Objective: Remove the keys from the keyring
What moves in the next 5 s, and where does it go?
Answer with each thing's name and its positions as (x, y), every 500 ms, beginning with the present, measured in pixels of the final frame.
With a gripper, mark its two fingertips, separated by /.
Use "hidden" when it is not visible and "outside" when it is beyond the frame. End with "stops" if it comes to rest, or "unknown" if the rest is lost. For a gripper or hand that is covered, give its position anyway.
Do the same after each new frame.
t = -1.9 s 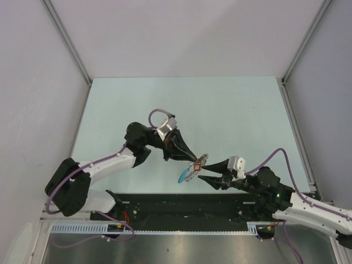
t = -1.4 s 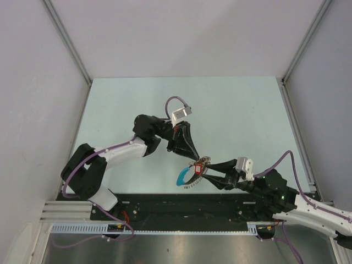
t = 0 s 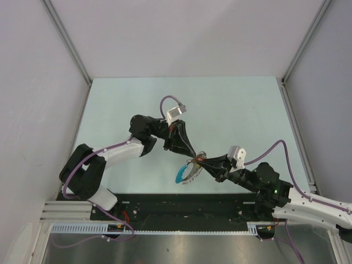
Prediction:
metal keyring with blue handle and tagged keys: (190, 168) (192, 163) (192, 166) (193, 168) (194, 171) (192, 175) (190, 178) stops
robot's left gripper: (195, 155)/(195, 155) (196, 149)/(196, 149) (196, 147)/(196, 147) (193, 146)/(193, 146) (192, 154)/(192, 154) (190, 161)/(190, 161) (190, 164)/(190, 164) stops
robot's right gripper: (197, 160)/(197, 160) (199, 158)/(199, 158) (201, 156)/(201, 156) (196, 166)/(199, 160) (198, 164)/(201, 156) (199, 164)/(200, 156) (197, 172)/(197, 165) (192, 172)/(192, 164) (190, 173)/(189, 166) (192, 172)/(192, 165) (195, 172)/(194, 163)

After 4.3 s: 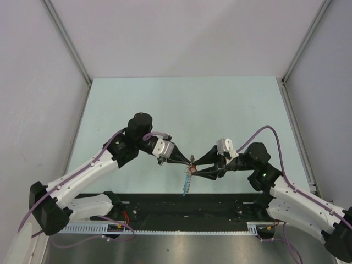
metal keyring with blue handle and tagged keys: (189, 175) (188, 177) (187, 179) (186, 181) (182, 176) (185, 172) (184, 168) (186, 167) (186, 165) (187, 168) (188, 178)
robot's left gripper: (191, 164)/(191, 164) (191, 165)/(191, 165) (190, 166)/(190, 166) (190, 166)/(190, 166) (190, 166)/(190, 166) (189, 162)/(189, 162) (189, 158)/(189, 158) (189, 156)/(189, 156) (189, 154)/(189, 154) (188, 157)/(188, 157) (190, 165)/(190, 165)
robot's right gripper: (192, 172)/(191, 164) (195, 172)/(194, 164) (193, 171)/(193, 162) (190, 174)/(189, 166) (188, 169)/(188, 165) (191, 165)/(192, 162) (193, 160)/(193, 160) (191, 159)/(191, 159) (192, 157)/(192, 157) (193, 156)/(194, 154) (201, 167)/(203, 158)

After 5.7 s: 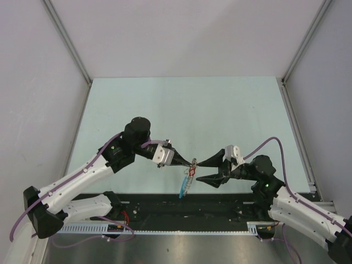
robot's right gripper: (196, 178)/(196, 165) (195, 181)/(195, 168) (194, 181)/(195, 168) (194, 179)/(195, 167) (193, 177)/(194, 165) (192, 176)/(192, 167) (192, 177)/(193, 169) (190, 179)/(191, 171) (192, 175)/(193, 166) (194, 174)/(196, 165) (194, 175)/(196, 165)

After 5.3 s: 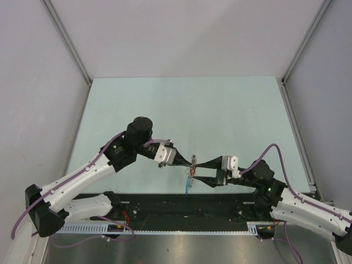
metal keyring with blue handle and tagged keys: (191, 174) (190, 178) (190, 177) (191, 177) (190, 177) (190, 178) (189, 177) (189, 177) (187, 173) (184, 168) (185, 165)
robot's left gripper: (192, 166)/(192, 166) (192, 166)/(192, 166) (192, 166)/(192, 166) (192, 166)/(192, 166) (192, 166)/(192, 166) (192, 166)/(192, 166) (192, 166)/(192, 166) (192, 166)/(192, 166) (192, 166)/(192, 166) (191, 157)/(191, 157) (190, 152)/(190, 152)
robot's right gripper: (193, 176)/(194, 166) (192, 176)/(194, 166) (193, 174)/(195, 164) (195, 176)/(197, 165) (193, 177)/(194, 166) (192, 176)/(193, 166) (192, 176)/(193, 169) (191, 175)/(192, 169) (190, 171)/(190, 171) (193, 164)/(193, 164) (192, 162)/(192, 162)

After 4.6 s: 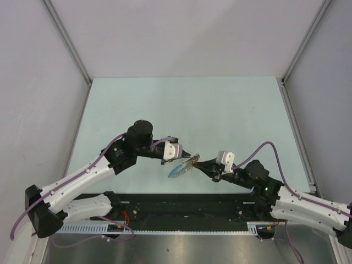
metal keyring with blue handle and tagged keys: (184, 166) (185, 164) (183, 163) (182, 161) (183, 161) (181, 159) (180, 158) (187, 160) (189, 160) (188, 157) (188, 165)
robot's left gripper: (190, 156)/(190, 156) (190, 152)/(190, 152) (190, 150)/(190, 150) (188, 148)/(188, 148) (188, 146)/(188, 146) (186, 145)/(186, 145) (187, 144)/(187, 144) (188, 141)/(188, 141) (190, 145)/(190, 145) (190, 145)/(190, 145) (187, 142)/(187, 142)
robot's right gripper: (193, 164)/(193, 164) (193, 161)/(193, 161) (192, 160)/(192, 160) (190, 159)/(190, 159) (189, 158)/(189, 158) (187, 156)/(187, 156) (188, 155)/(188, 155) (195, 145)/(195, 145) (197, 147)/(197, 147) (196, 152)/(196, 152) (194, 157)/(194, 157)

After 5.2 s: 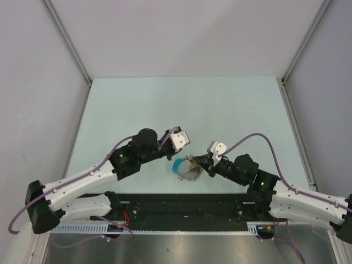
metal keyring with blue handle and tagged keys: (188, 168) (189, 164) (189, 162) (189, 165) (190, 169) (189, 170) (186, 168) (183, 164) (180, 161) (177, 158) (177, 159)
robot's left gripper: (187, 142)/(187, 142) (182, 136)/(184, 144) (185, 145)/(184, 156) (190, 156)/(189, 165) (193, 157)/(193, 164) (194, 160)/(194, 165) (190, 157)/(190, 157) (185, 150)/(185, 150) (182, 146)/(182, 146) stops
robot's right gripper: (194, 158)/(194, 158) (197, 149)/(197, 149) (199, 155)/(199, 155) (199, 159)/(199, 159) (198, 161)/(198, 161) (198, 161)/(198, 161) (195, 159)/(195, 159) (189, 158)/(189, 158) (186, 155)/(186, 155) stops

